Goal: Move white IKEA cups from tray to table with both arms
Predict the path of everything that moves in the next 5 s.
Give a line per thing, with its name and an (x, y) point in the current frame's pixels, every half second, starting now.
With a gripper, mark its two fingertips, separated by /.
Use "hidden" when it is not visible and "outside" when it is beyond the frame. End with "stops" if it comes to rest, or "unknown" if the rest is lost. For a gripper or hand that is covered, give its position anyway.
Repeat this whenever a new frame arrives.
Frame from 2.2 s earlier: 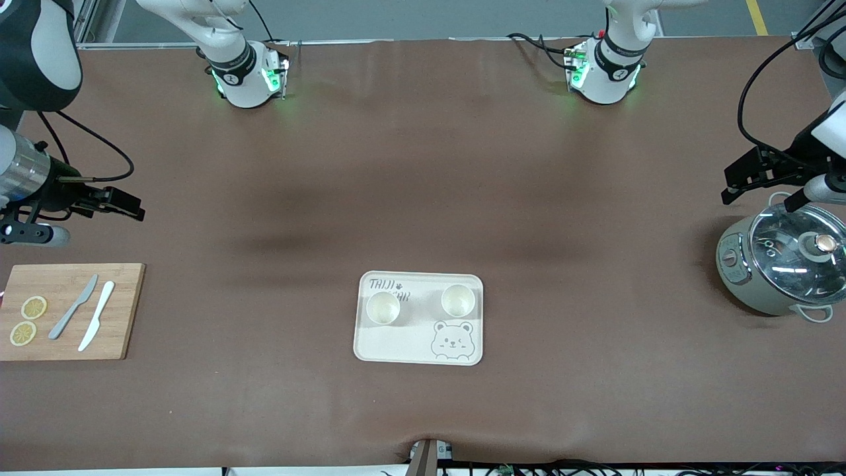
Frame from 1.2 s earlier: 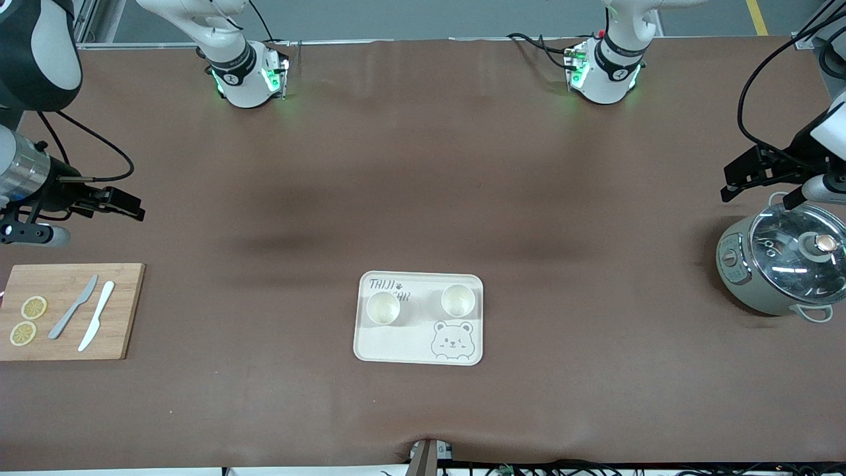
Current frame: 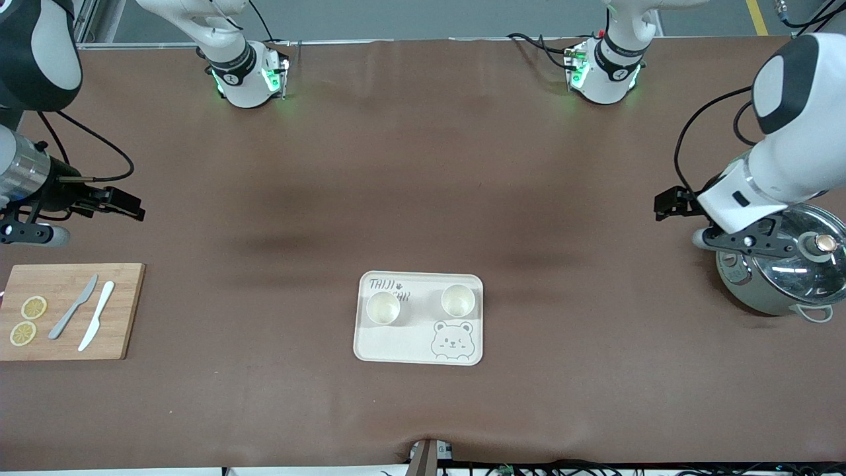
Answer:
robot's left gripper: (659, 216)/(709, 224) (624, 230)/(671, 235) (554, 241)/(598, 243) (514, 251)/(556, 255) (489, 267)/(530, 270) (474, 284)/(514, 285) (465, 296)/(504, 296) (464, 300)/(501, 299) (463, 302)/(499, 301) (462, 303)/(499, 302) (472, 303)/(484, 303)

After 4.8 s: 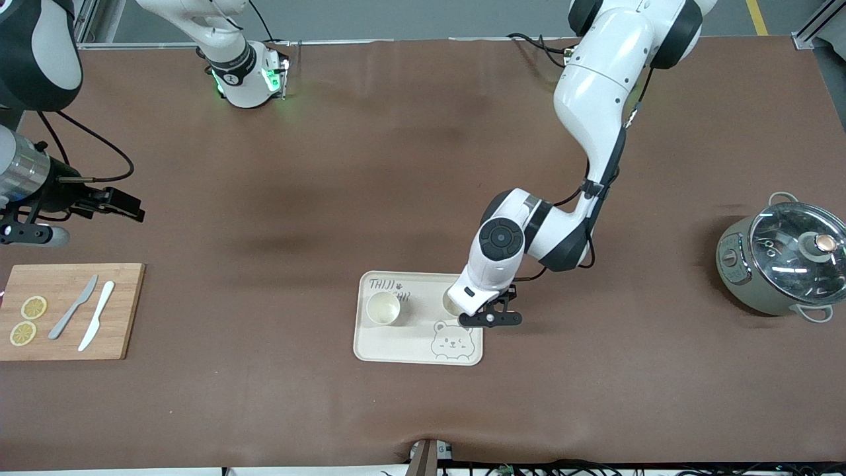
white cup: (457, 300) (462, 300) (466, 299) (477, 296) (526, 280) (575, 264) (613, 251) (631, 248) (648, 245) (656, 240) (659, 236)
robot's left gripper: (468, 303)/(489, 303) (474, 302)/(476, 302) (475, 303)/(476, 303) (487, 300)/(489, 300) (535, 284)/(537, 284) (604, 260)/(606, 260) (632, 255)/(634, 256) (665, 253)/(667, 254) (666, 251)/(668, 252) (679, 245)/(680, 246) (672, 241)/(673, 242)
robot's right gripper: (95, 214)/(141, 217) (95, 214)/(141, 217) (95, 214)/(141, 217) (95, 214)/(141, 217) (95, 214)/(142, 217) (98, 214)/(145, 217) (98, 215)/(144, 217) (127, 216)/(174, 220) (219, 234)/(262, 245) (279, 267)/(315, 285) (312, 287)/(352, 298)

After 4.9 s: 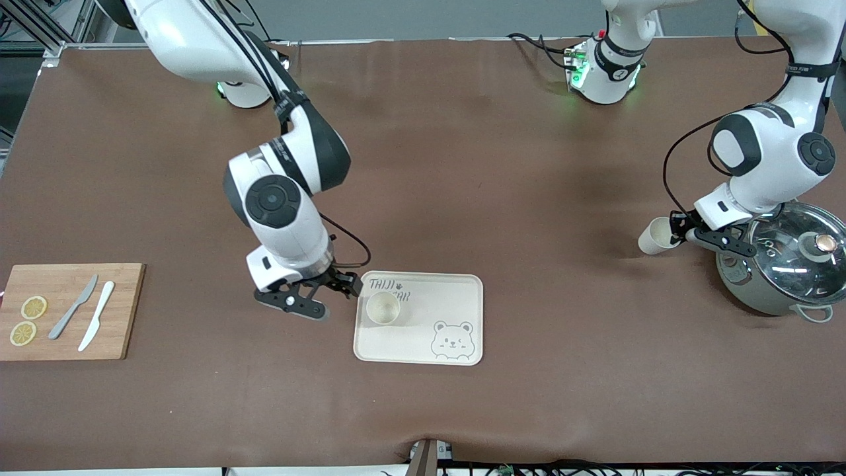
robot's left gripper: (673, 241)/(675, 242) (667, 245)/(668, 246) (658, 250)/(659, 250) (657, 250)/(659, 251) (647, 248)/(660, 253) (649, 250)/(663, 256) (654, 249)/(669, 255) (660, 247)/(676, 253) (670, 247)/(696, 258) (686, 248)/(726, 262) (702, 249)/(745, 263)
robot's right gripper: (308, 282)/(348, 293) (317, 307)/(356, 318) (321, 311)/(358, 321) (326, 308)/(363, 318) (333, 304)/(369, 313) (340, 297)/(376, 306) (341, 297)/(377, 306) (340, 301)/(375, 309) (347, 303)/(373, 309) (355, 305)/(368, 308) (363, 307)/(365, 308)

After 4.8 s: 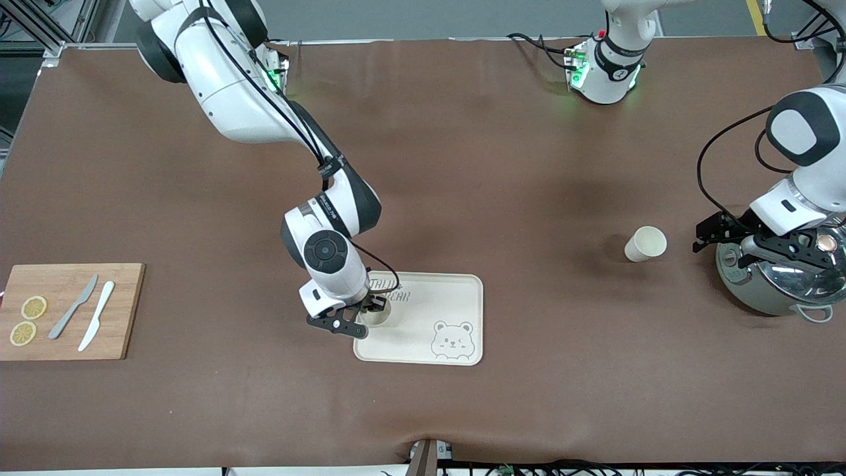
white cup: (377, 309) (378, 309) (377, 305) (363, 290) (293, 269) (198, 257) (171, 261) (175, 266) (176, 265) (193, 266) (201, 271)
robot's left gripper: (696, 250)/(738, 264) (707, 247)/(753, 259) (703, 239)/(753, 248) (687, 225)/(738, 231) (686, 203)/(740, 209) (678, 194)/(734, 200) (659, 180)/(715, 187) (669, 182)/(725, 187) (675, 183)/(731, 188) (690, 183)/(748, 186) (689, 184)/(746, 187)
robot's right gripper: (362, 307)/(365, 308) (363, 307)/(365, 308) (362, 305)/(364, 305) (356, 285)/(358, 286) (277, 265)/(279, 265) (175, 260)/(177, 260) (155, 270)/(157, 270) (155, 271)/(157, 271) (162, 270)/(164, 270) (179, 270)/(181, 270) (188, 276)/(189, 275)

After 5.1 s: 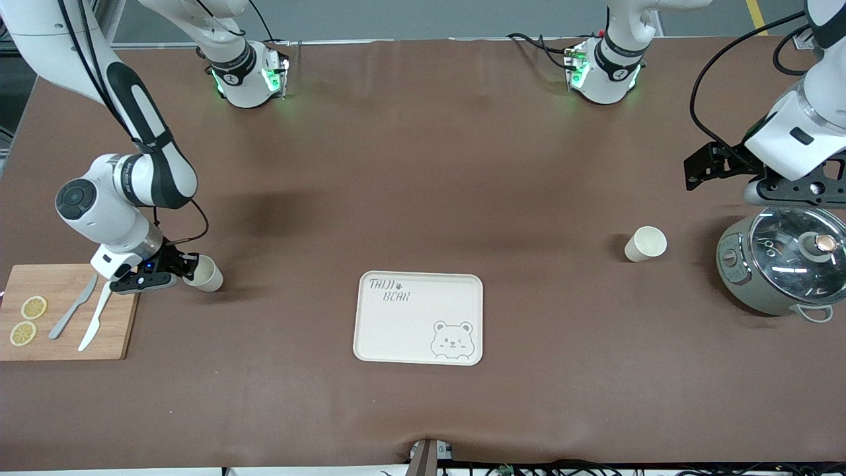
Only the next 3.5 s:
robot's right gripper: (188, 277)/(190, 277) (190, 278)/(191, 278) (189, 279)/(191, 279) (175, 281)/(202, 276) (160, 277)/(196, 272) (109, 249)/(152, 245) (101, 200)/(149, 197) (68, 182)/(120, 181)

